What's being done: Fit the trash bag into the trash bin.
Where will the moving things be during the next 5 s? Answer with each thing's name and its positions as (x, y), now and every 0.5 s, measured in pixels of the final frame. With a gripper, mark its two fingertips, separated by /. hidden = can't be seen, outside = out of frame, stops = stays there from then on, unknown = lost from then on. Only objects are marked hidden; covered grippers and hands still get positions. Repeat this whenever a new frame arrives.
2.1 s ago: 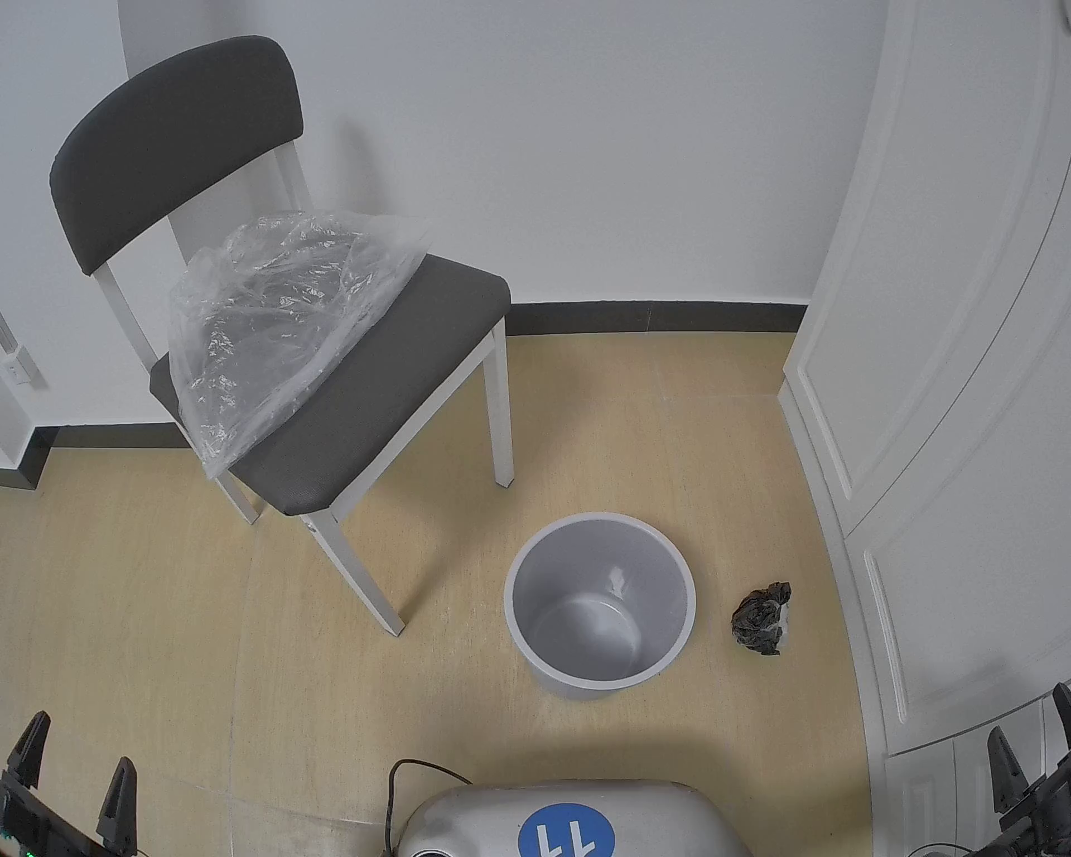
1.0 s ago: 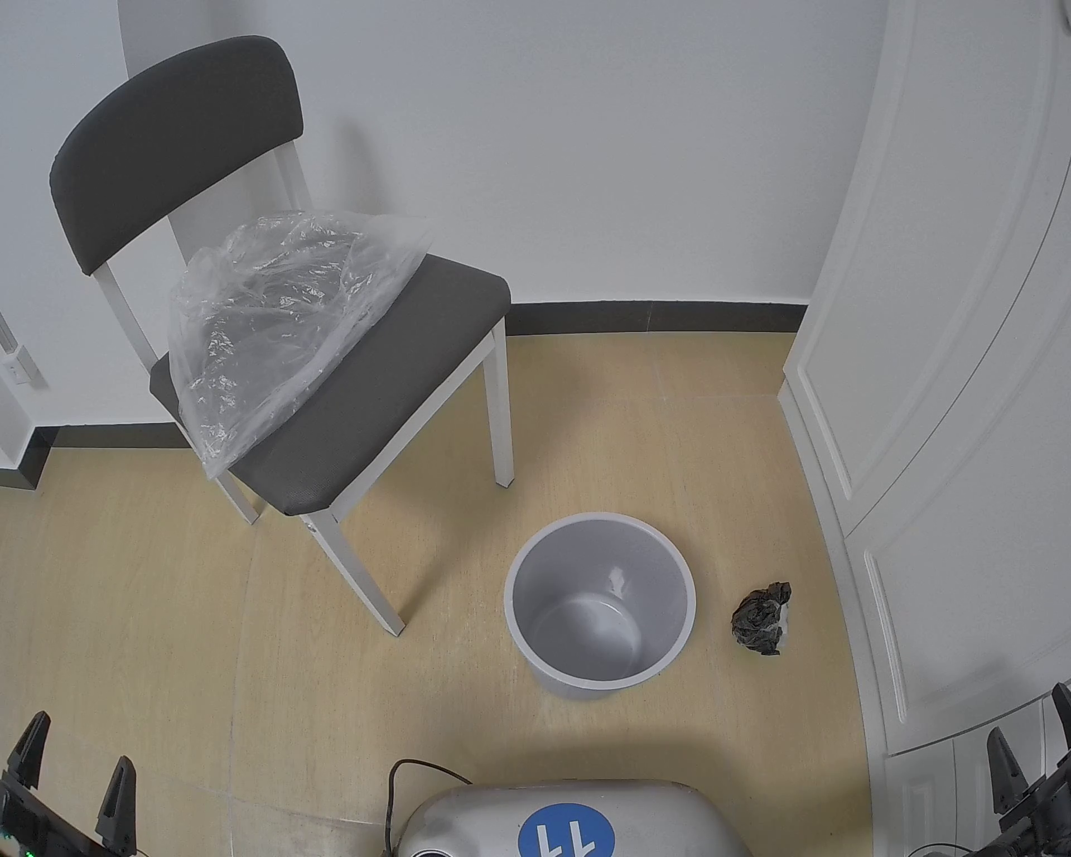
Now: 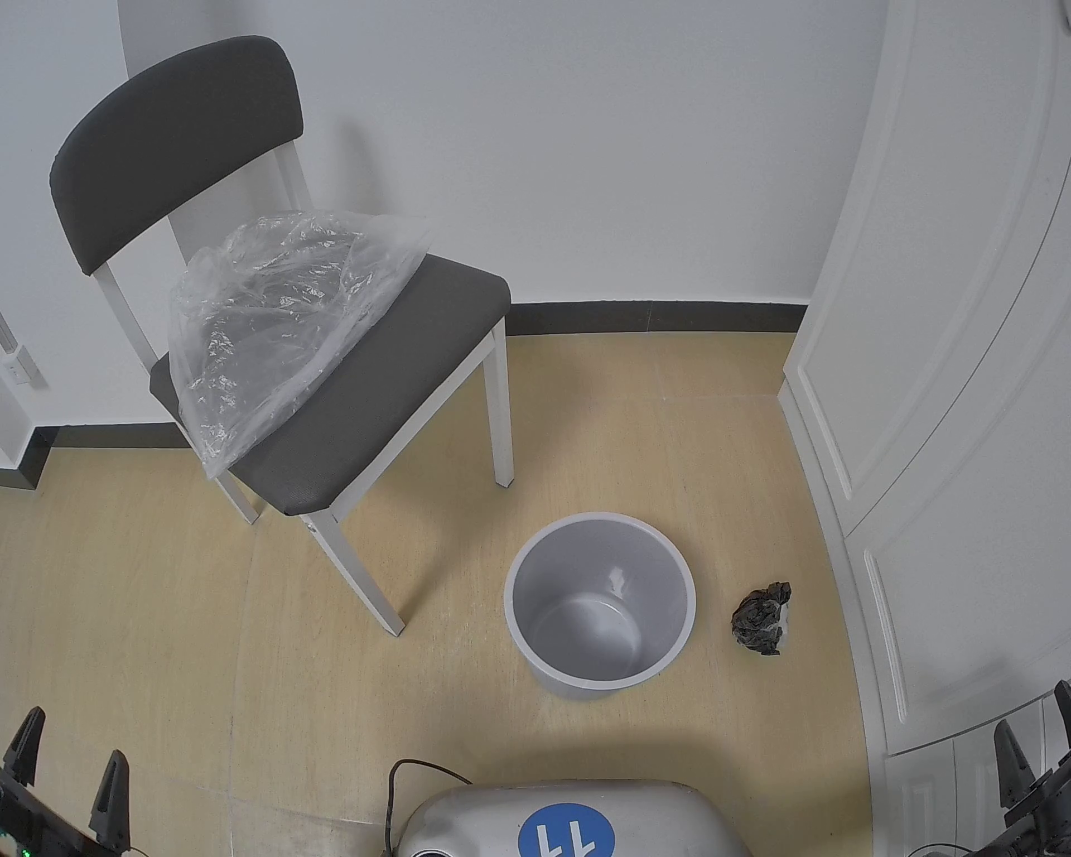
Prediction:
clear plastic trash bag: (284, 323) (284, 323) (284, 323) (284, 323) (284, 323) (284, 323) (284, 323) (284, 323) (286, 322) (288, 320) (263, 322)
robot's left gripper: (43, 713)/(120, 754) outside/(39, 716) outside/(34, 573) (40, 475)/(117, 485) (70, 462)/(151, 472) (97, 433)/(179, 446) (118, 405)/(199, 412) (145, 430)/(225, 446) (169, 441)/(252, 463) (188, 433)/(249, 447) (214, 429)/(218, 430)
robot's right gripper: (1002, 724)/(1058, 687) outside outside (1043, 344)/outside (958, 334)/(1014, 374) (952, 337)/(1009, 376) (951, 339)/(1008, 378) (952, 338)/(1010, 377) (945, 346)/(1004, 384) stops

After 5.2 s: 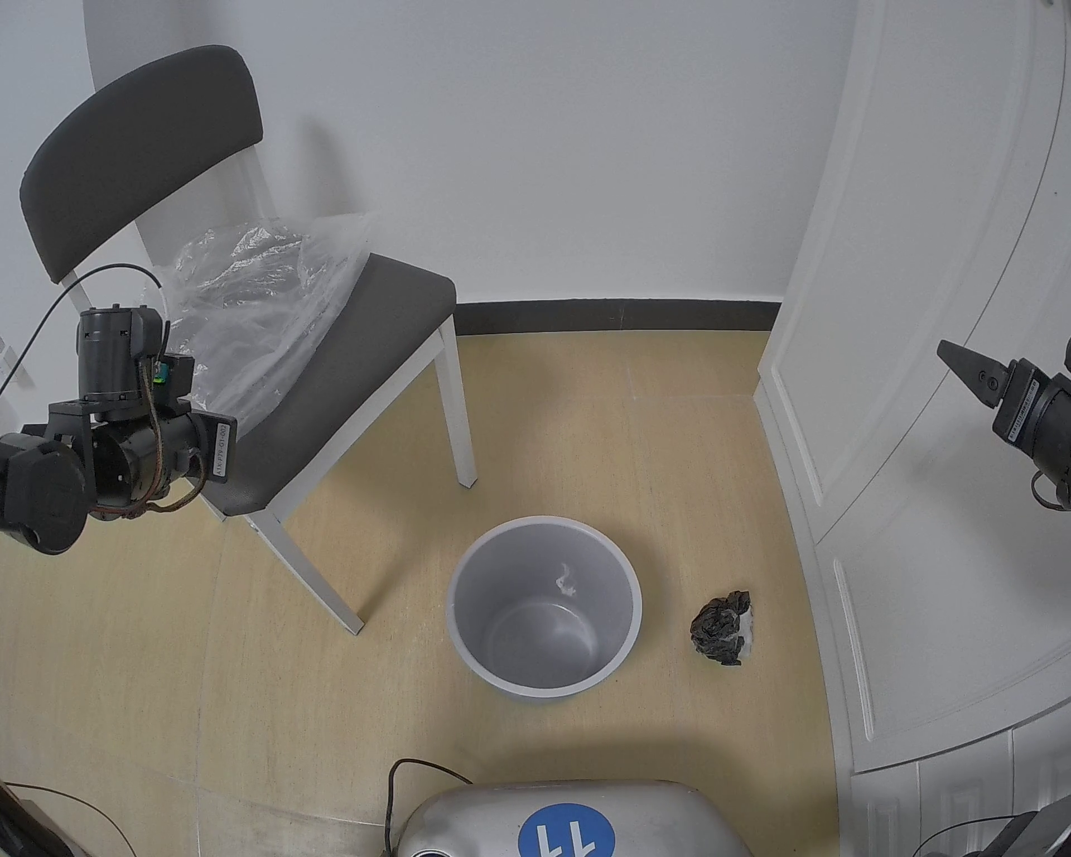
clear plastic trash bag: (253, 323) (237, 324) (242, 327) (269, 326) (294, 336) (298, 349) (304, 359) (323, 371) (360, 392) (386, 400) (412, 408)
robot's left gripper: (208, 427)/(213, 427) (212, 413)/(217, 414) (205, 407)/(209, 408) (215, 400)/(219, 400) (242, 384)/(248, 386) (211, 326)/(217, 327) (218, 301)/(224, 302) (237, 249)/(242, 251) (251, 199)/(257, 202) (247, 109)/(252, 110) (233, 125)/(237, 126)
robot's right gripper: (944, 349)/(1002, 384) (953, 343)/(1007, 380) (951, 346)/(1006, 382) (939, 364)/(996, 396) (908, 393)/(968, 417) (872, 431)/(938, 445) (858, 442)/(928, 453) (837, 454)/(909, 463) (792, 461)/(867, 471) (741, 506)/(819, 514) (748, 478)/(822, 492)

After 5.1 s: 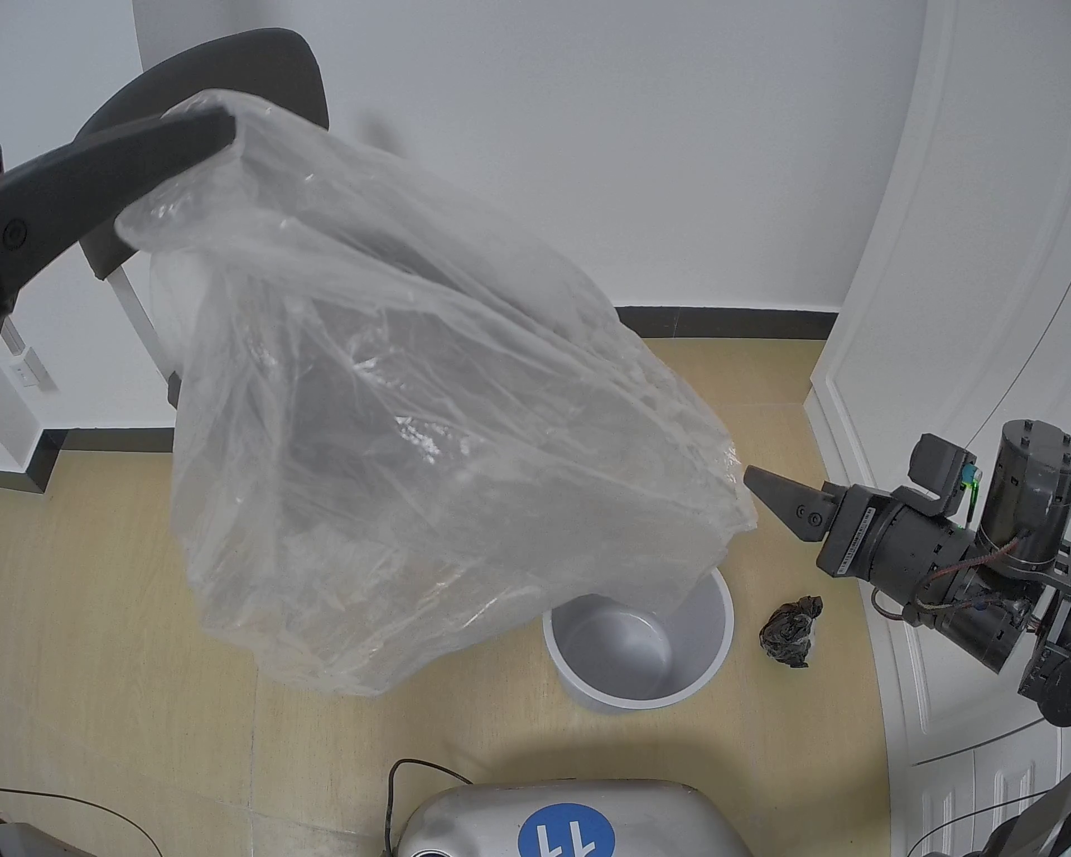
clear plastic trash bag: (417, 410) (413, 397) (410, 384) (407, 372) (425, 388) (472, 473) (523, 537) (565, 557) (606, 576) (627, 569) (635, 544)
robot's left gripper: (233, 124)/(237, 126) (235, 95)/(239, 96) (235, 46)/(238, 45) (236, 25)/(239, 24) (232, 29)/(235, 28) (239, 254)/(244, 258) (251, 411)/(257, 418) (279, 486)/(284, 492) (326, 515)/(332, 519) (354, 620)/(360, 623) (399, 660)/(405, 662)
robot's right gripper: (752, 474)/(825, 488) (751, 486)/(825, 497) (737, 530)/(809, 530) (707, 508)/(777, 522) (711, 522)/(719, 523) (740, 494)/(743, 495) (766, 463)/(769, 464) (781, 459)/(784, 459) (796, 476)/(800, 476) (814, 436)/(818, 437) (789, 323)/(793, 325)

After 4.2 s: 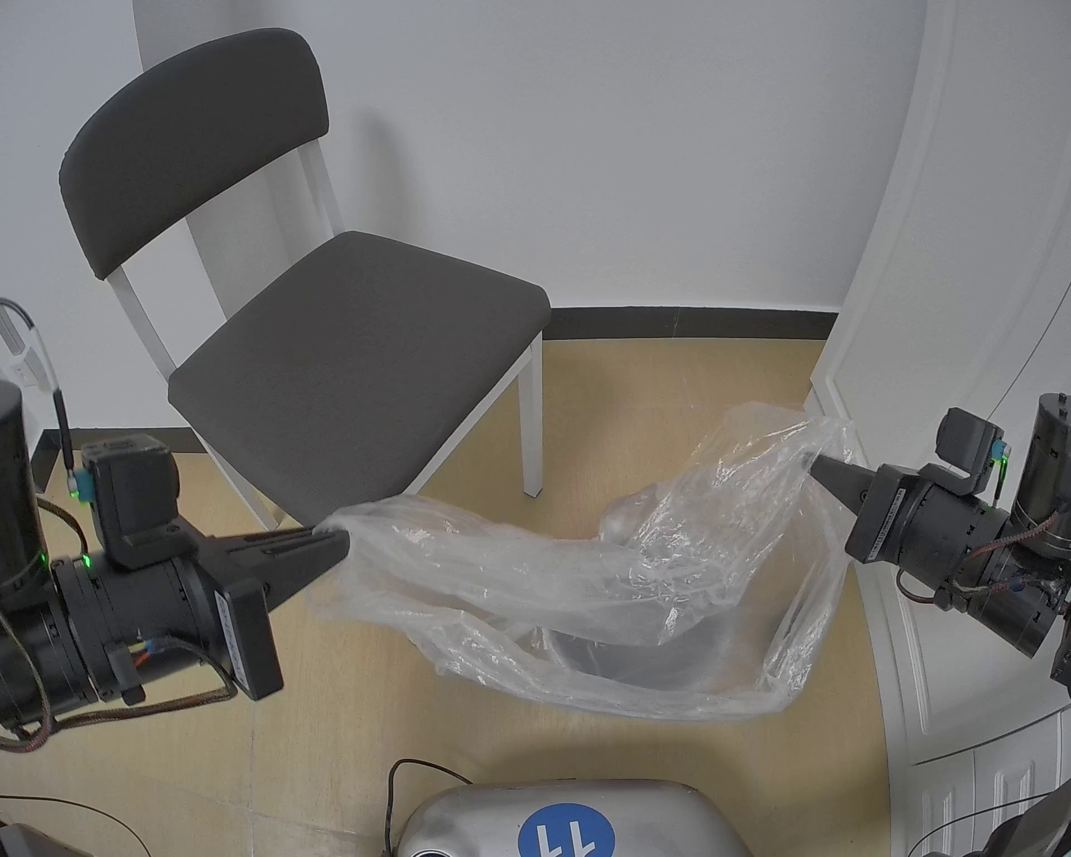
clear plastic trash bag: (623, 584) (630, 559) (638, 534) (640, 509) (616, 487) (594, 464) (584, 455) (590, 455) (592, 439) (608, 447) (634, 474)
robot's left gripper: (341, 541)/(347, 544) (367, 660)/(372, 662) (407, 688)/(412, 689) (421, 737)/(427, 739) (410, 752)/(501, 787) (406, 729)/(495, 749) (390, 700)/(472, 711) (380, 694)/(457, 699) (397, 672)/(469, 669) (429, 707)/(449, 706) (433, 702)/(436, 702)
robot's right gripper: (808, 460)/(811, 460) (809, 402)/(813, 403) (777, 282)/(782, 284) (741, 221)/(747, 224) (705, 202)/(712, 205) (686, 198)/(693, 201) (686, 211)/(693, 214) (683, 204)/(690, 207) (664, 198)/(672, 201) (663, 199)/(671, 202) (679, 222)/(686, 225)

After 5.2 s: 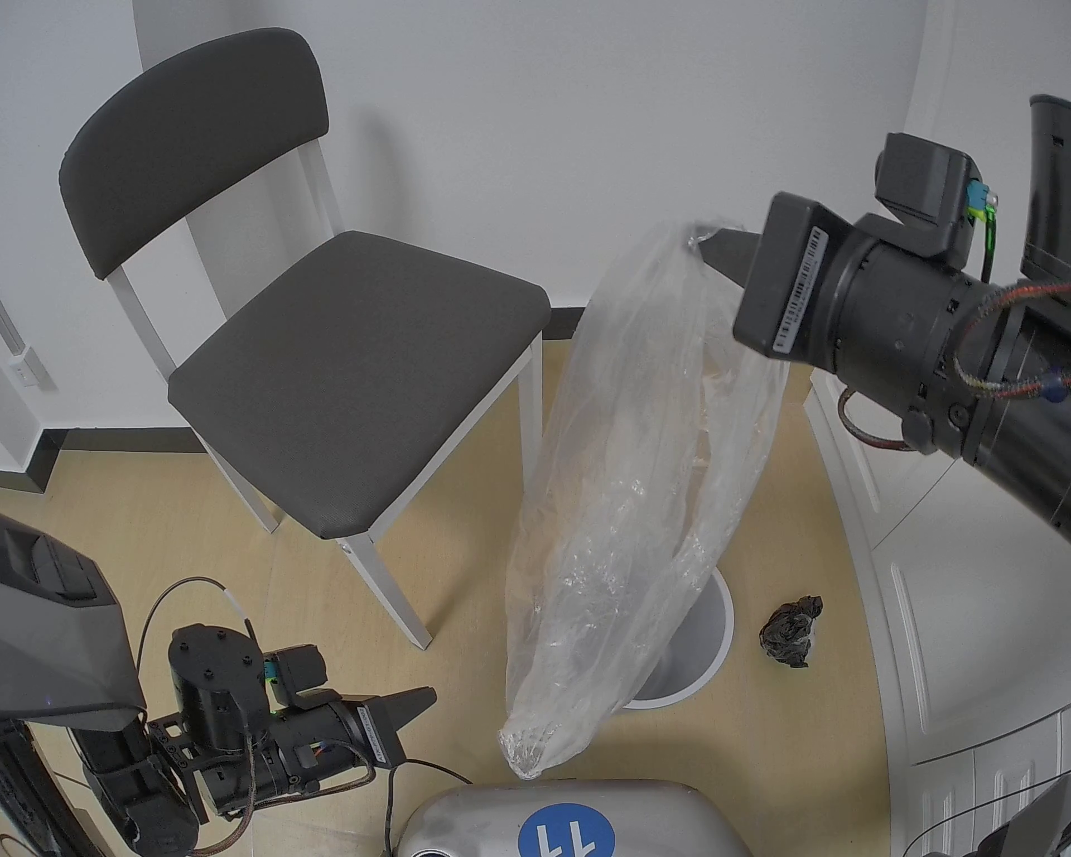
clear plastic trash bag: (638, 485) (621, 529) (656, 567) (706, 611) (717, 630) (728, 645) (726, 644) (737, 659) (743, 677) (742, 653) (738, 601)
robot's left gripper: (428, 697)/(432, 697) (426, 682)/(430, 682) (413, 656)/(417, 656) (403, 637)/(407, 638) (386, 615)/(390, 616) (387, 572)/(391, 573) (381, 566)/(386, 568) (376, 585)/(382, 587) (379, 574)/(386, 576) (402, 558)/(409, 559) (418, 601)/(424, 602)
robot's right gripper: (689, 238)/(696, 240) (727, 321)/(733, 322) (771, 393)/(777, 393) (793, 443)/(799, 442) (804, 508)/(809, 507) (816, 516)/(821, 514) (823, 507)/(828, 506) (851, 535)/(855, 533) (864, 575)/(869, 573) (826, 559)/(830, 557) (809, 474)/(815, 473)

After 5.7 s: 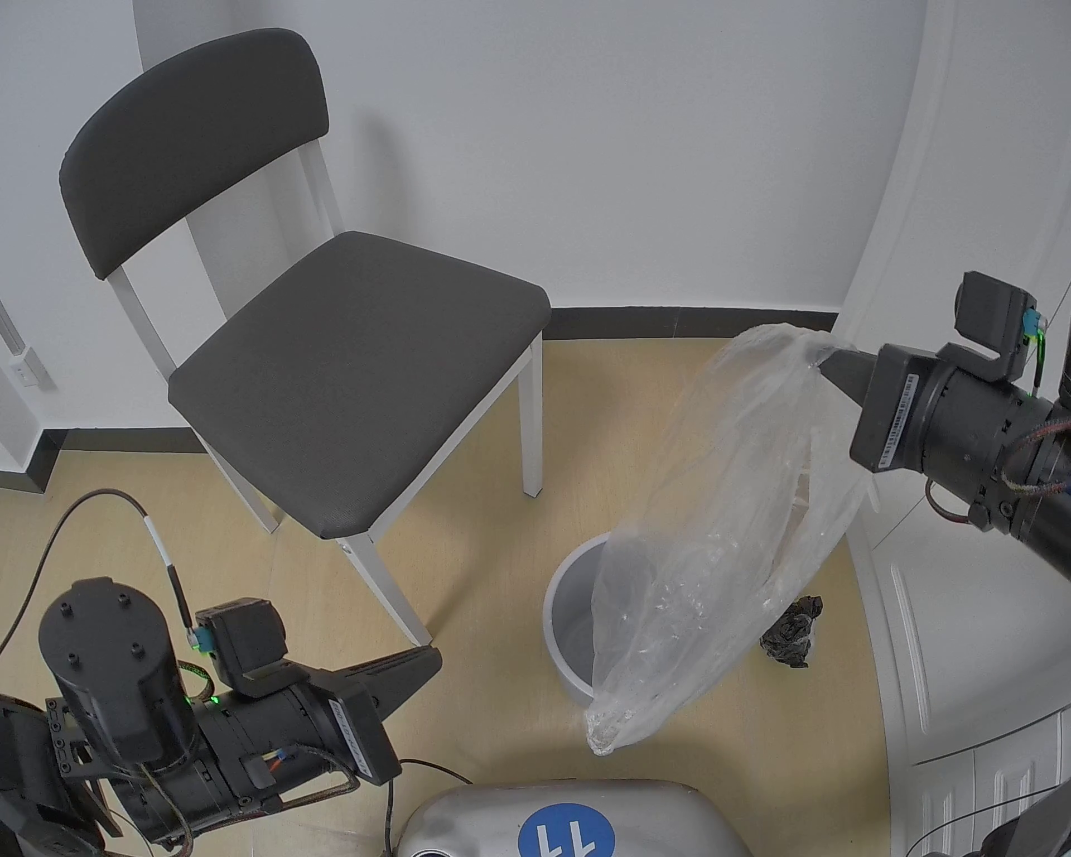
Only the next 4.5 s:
clear plastic trash bag: (733, 527) (720, 519) (720, 536) (739, 520) (746, 494) (734, 466) (717, 464) (700, 469) (671, 463) (644, 462)
robot's left gripper: (432, 660)/(438, 660) (402, 674)/(503, 691) (411, 670)/(512, 684) (427, 677)/(526, 687) (509, 691)/(607, 710) (538, 739)/(631, 771) (555, 730)/(647, 765) (580, 727)/(670, 766) (600, 726)/(691, 768) (585, 686)/(675, 720)
robot's right gripper: (810, 349)/(815, 349) (794, 332)/(799, 333) (784, 334)/(790, 335) (777, 301)/(783, 302) (770, 246)/(777, 248) (749, 210)/(755, 212) (712, 200)/(719, 203) (691, 189)/(699, 192) (630, 202)/(639, 204) (600, 220)/(610, 223)

